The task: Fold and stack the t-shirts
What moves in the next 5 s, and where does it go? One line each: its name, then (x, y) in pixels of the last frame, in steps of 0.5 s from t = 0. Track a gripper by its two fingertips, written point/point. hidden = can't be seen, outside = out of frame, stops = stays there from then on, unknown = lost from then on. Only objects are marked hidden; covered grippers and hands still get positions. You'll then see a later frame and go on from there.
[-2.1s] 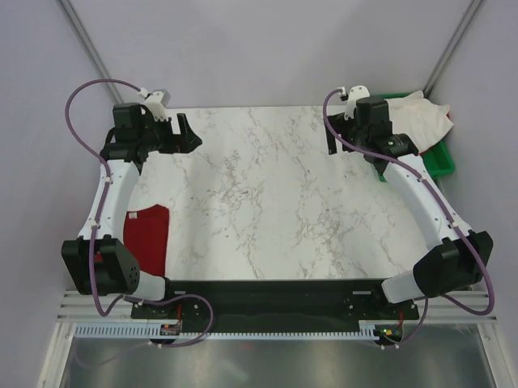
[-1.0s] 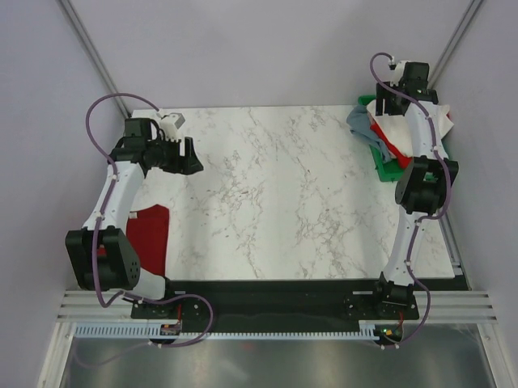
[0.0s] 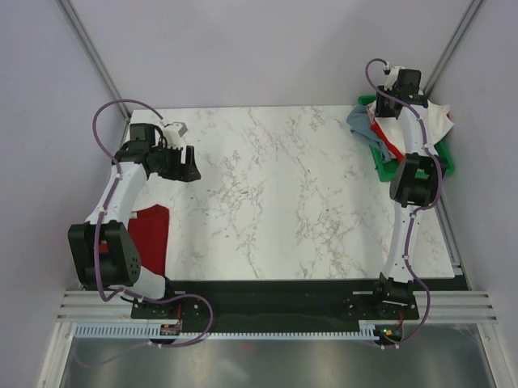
white t-shirt with robot print: (410, 126) (414, 125) (326, 134) (261, 164) (274, 207) stops
robot's left gripper: (182, 174)/(200, 177) (177, 171)/(198, 175) (168, 148)/(192, 150) (166, 149)/(188, 150) (186, 193)/(199, 198) (199, 231)/(206, 239) (200, 238)/(206, 246) (204, 238)/(204, 238) (198, 224)/(198, 224) (197, 218)/(197, 218) (197, 219)/(197, 219)
robot's right gripper: (375, 113)/(383, 113) (389, 101)/(389, 101) (350, 42)/(350, 42) (303, 84)/(303, 84) (328, 155)/(347, 142) (309, 163)/(325, 148) (310, 166)/(325, 151) (311, 174)/(326, 159) (319, 209)/(329, 192) (320, 218)/(328, 203) (312, 211)/(319, 201)

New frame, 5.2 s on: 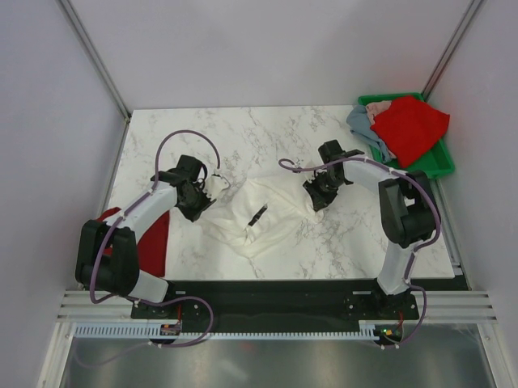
white t-shirt with robot print: (272, 207) (268, 197) (270, 189) (270, 186) (269, 187) (270, 188) stops
robot's left gripper: (197, 218)/(197, 218) (187, 185)/(187, 185) (165, 159)/(165, 159) (180, 147)/(180, 147) (178, 144)/(178, 144) (181, 162)/(181, 162) (180, 166)/(180, 166) (181, 166)/(181, 166) (182, 173)/(182, 173) stops
robot's right gripper: (316, 209)/(317, 208) (320, 149)/(320, 149) (342, 144)/(342, 144) (342, 136)/(347, 133) (344, 152)/(351, 147) (326, 184)/(331, 181) (348, 198)/(354, 195) (356, 189)/(363, 185) (349, 187)/(357, 184) stops

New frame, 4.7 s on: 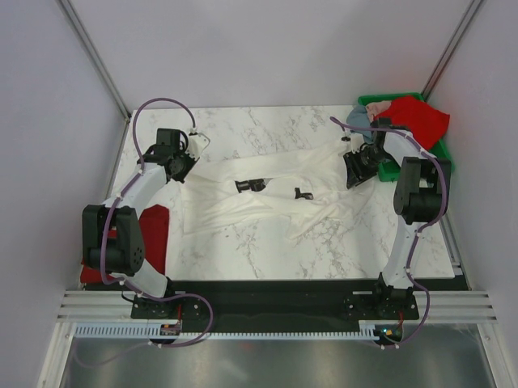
white t-shirt with robot print: (274, 188) (274, 188) (274, 188) (268, 167) (278, 149) (286, 172) (287, 196) (284, 211) (282, 214) (275, 191) (273, 181)
robot's left gripper: (182, 173)/(182, 173) (182, 174)/(182, 174) (182, 174)/(182, 174) (169, 138)/(169, 138) (133, 96)/(133, 96) (86, 124)/(86, 124) (80, 114)/(80, 114) (164, 129)/(164, 129) (189, 155)/(189, 155) (184, 126)/(184, 126) (184, 128)/(184, 128)
robot's right gripper: (348, 187)/(355, 185) (348, 189)/(354, 187) (351, 190)/(351, 190) (360, 111)/(360, 111) (402, 57)/(402, 57) (487, 94)/(487, 94) outside (399, 77)/(399, 77) (349, 116)/(349, 116) (341, 97)/(341, 97) (342, 98)/(342, 98)

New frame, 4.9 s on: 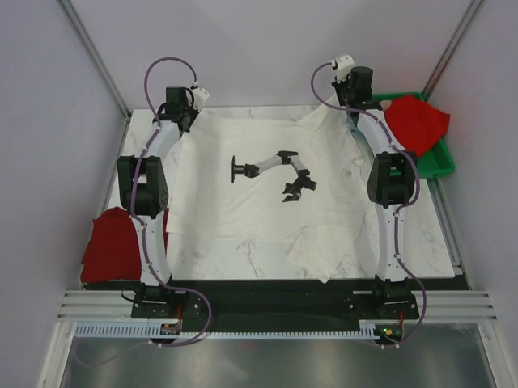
white t-shirt with robot print: (274, 180) (272, 190) (271, 196) (271, 199) (271, 201) (271, 201) (271, 201) (271, 199) (270, 187) stops
robot's left gripper: (183, 123)/(183, 123) (175, 142)/(175, 142) (173, 145)/(173, 145) (173, 158)/(173, 158) (175, 177)/(175, 177) (165, 170)/(178, 177) (176, 165)/(183, 168) (181, 162)/(186, 165) (181, 151)/(187, 154) (164, 127)/(178, 133) (171, 170)/(183, 176)
robot's right gripper: (341, 92)/(341, 92) (349, 107)/(349, 107) (353, 131)/(353, 131) (355, 143)/(355, 143) (353, 167)/(353, 167) (347, 163)/(357, 159) (340, 153)/(346, 151) (346, 154)/(351, 152) (346, 141)/(351, 139) (345, 135)/(353, 130) (335, 179)/(342, 172)

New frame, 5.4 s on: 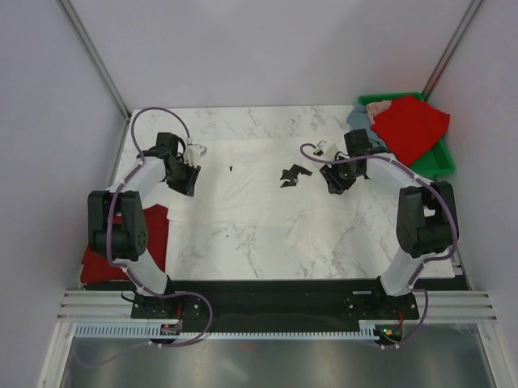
white t-shirt with robot print: (270, 187) (271, 190) (272, 199) (272, 206) (272, 206) (272, 206) (272, 206) (271, 204) (270, 202) (274, 157) (278, 149)
robot's left gripper: (187, 192)/(193, 195) (189, 207)/(193, 209) (184, 225)/(189, 227) (176, 158)/(190, 164) (174, 148)/(187, 151) (176, 152)/(190, 156) (178, 156)/(191, 159) (177, 160)/(188, 162) (183, 159)/(183, 159) (161, 126)/(161, 126) (134, 137)/(134, 137)
robot's right gripper: (330, 192)/(336, 186) (334, 203)/(339, 198) (345, 228)/(351, 222) (349, 159)/(357, 154) (344, 148)/(353, 144) (349, 152)/(358, 149) (350, 153)/(359, 150) (350, 153)/(357, 151) (351, 151)/(351, 151) (367, 110)/(367, 110) (407, 104)/(407, 104)

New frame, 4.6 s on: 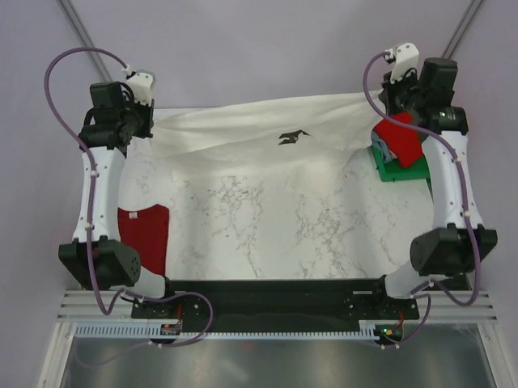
white t-shirt with robot print: (275, 141) (279, 154) (278, 198) (275, 219) (272, 199) (270, 190) stops
robot's left gripper: (151, 124)/(151, 124) (124, 138)/(124, 138) (149, 141)/(149, 141) (185, 179)/(185, 179) (182, 157)/(182, 157) (178, 151)/(179, 151) (150, 120)/(170, 126) (162, 184)/(179, 191) (164, 188)/(180, 195) (163, 191)/(179, 198) (163, 193)/(178, 199)
robot's right gripper: (382, 96)/(382, 96) (426, 109)/(426, 109) (394, 124)/(394, 124) (350, 159)/(350, 159) (348, 138)/(348, 138) (345, 136)/(351, 133) (351, 106)/(364, 98) (331, 230)/(331, 219) (330, 262)/(324, 250) (328, 266)/(322, 255) (327, 263)/(326, 261)

